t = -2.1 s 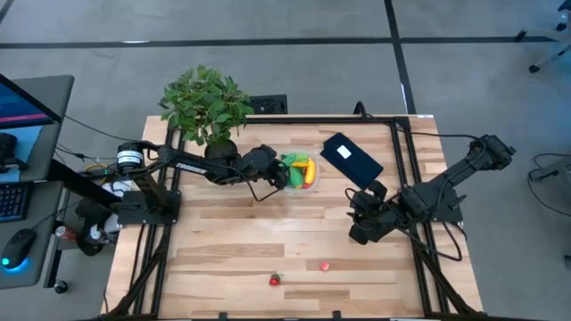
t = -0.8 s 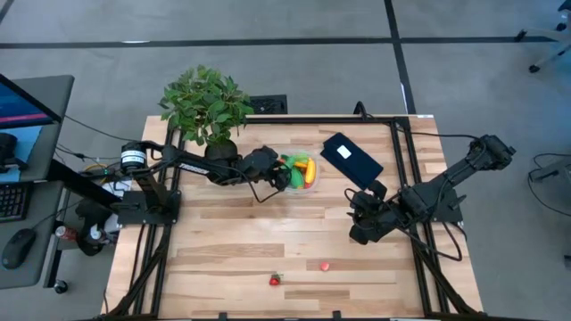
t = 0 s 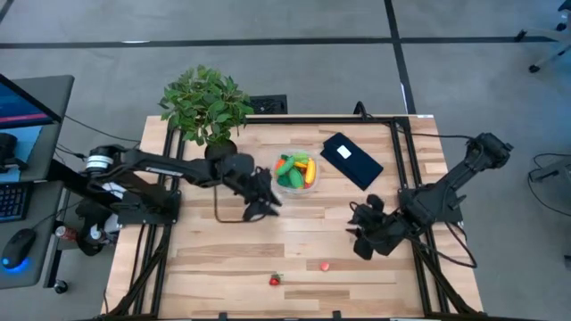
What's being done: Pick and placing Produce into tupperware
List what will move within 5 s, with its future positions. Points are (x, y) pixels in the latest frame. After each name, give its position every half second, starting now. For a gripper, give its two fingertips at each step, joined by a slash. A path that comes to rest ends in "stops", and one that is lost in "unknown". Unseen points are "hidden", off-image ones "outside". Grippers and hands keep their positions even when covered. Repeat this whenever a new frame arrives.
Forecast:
small pink toy fruit: (325, 266) (325, 266) (325, 266) (325, 266) (323, 265) (323, 263) (324, 261) (325, 258) (327, 241) (325, 221) (319, 197)
robot's left gripper: (283, 204)/(281, 213) (251, 232)/(249, 242) (247, 236)/(247, 245) (246, 237)/(246, 246) (243, 239)/(243, 249) (243, 238)/(243, 248) (244, 237)/(244, 247) (244, 236)/(244, 246) (246, 233)/(246, 243) (249, 226)/(249, 237) (262, 214)/(262, 226)
robot's right gripper: (347, 228)/(349, 222) (341, 258)/(342, 252) (335, 272)/(336, 262) (332, 273)/(332, 258) (324, 268)/(325, 254) (322, 268)/(323, 254) (322, 266)/(323, 258) (322, 265)/(322, 259) (320, 249)/(321, 244) (328, 227)/(329, 222) (314, 198)/(316, 193)

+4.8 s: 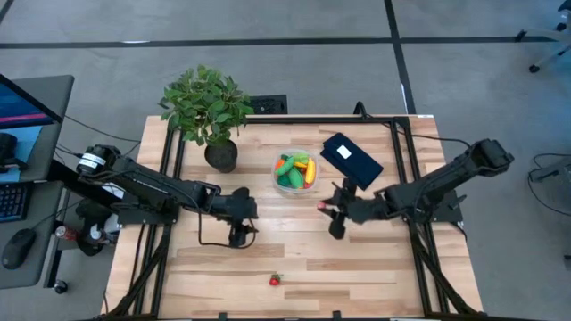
small pink toy fruit: (321, 206) (315, 184) (311, 175) (309, 172) (308, 171) stops
robot's left gripper: (258, 219)/(258, 231) (265, 208)/(265, 220) (263, 207)/(265, 219) (263, 205)/(265, 217) (263, 202)/(266, 213) (259, 221)/(259, 232) (257, 236)/(256, 248) (260, 239)/(261, 250) (266, 241)/(268, 251) (266, 239)/(268, 249) (270, 259)/(269, 271)
robot's right gripper: (319, 210)/(321, 205) (312, 183)/(314, 178) (305, 179)/(308, 175) (306, 173)/(309, 169) (302, 172)/(307, 167) (307, 190)/(311, 181) (333, 217)/(334, 205) (346, 234)/(346, 222) (354, 231)/(349, 217) (375, 221)/(367, 209) (373, 220)/(365, 208)

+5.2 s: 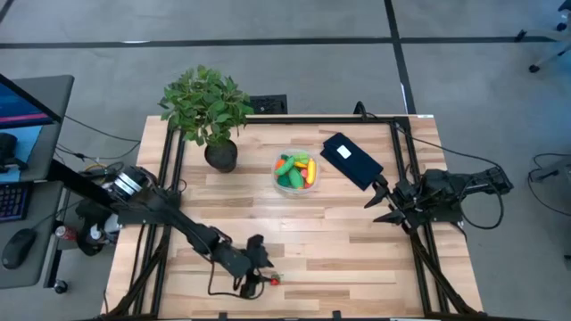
red toy strawberry: (275, 280) (274, 283) (273, 283) (273, 281) (287, 261) (308, 216) (310, 185) hidden hidden hidden (299, 167)
robot's left gripper: (274, 267)/(273, 280) (282, 278)/(281, 291) (277, 276)/(276, 289) (276, 274)/(276, 283) (289, 256)/(290, 265) (314, 212)/(317, 221) (312, 176)/(316, 184) (297, 173)/(302, 180) (295, 173)/(300, 180) (295, 171)/(301, 178) (304, 169)/(312, 178)

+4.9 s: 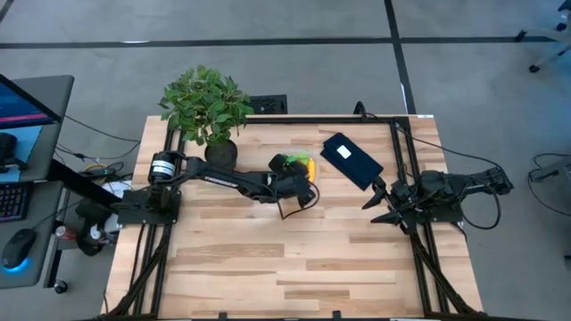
robot's left gripper: (299, 168)/(307, 177) (306, 173)/(313, 184) (301, 185)/(307, 196) (274, 171)/(278, 183) (255, 162)/(258, 174) (231, 160)/(234, 172) (224, 169)/(225, 181) (220, 171)/(221, 183) (219, 187)/(215, 200) (220, 187)/(218, 200) (220, 182)/(219, 195)
robot's right gripper: (370, 221)/(363, 209) (366, 216)/(360, 203) (364, 212)/(359, 200) (364, 211)/(359, 198) (361, 202)/(358, 190) (369, 192)/(366, 178) (372, 200)/(368, 185) stops

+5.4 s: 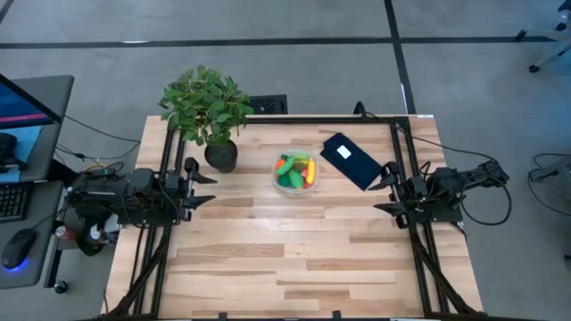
robot's right gripper: (373, 205)/(369, 190) (374, 204)/(370, 190) (375, 209)/(370, 194) (372, 199)/(368, 184) (360, 199)/(358, 186) stops

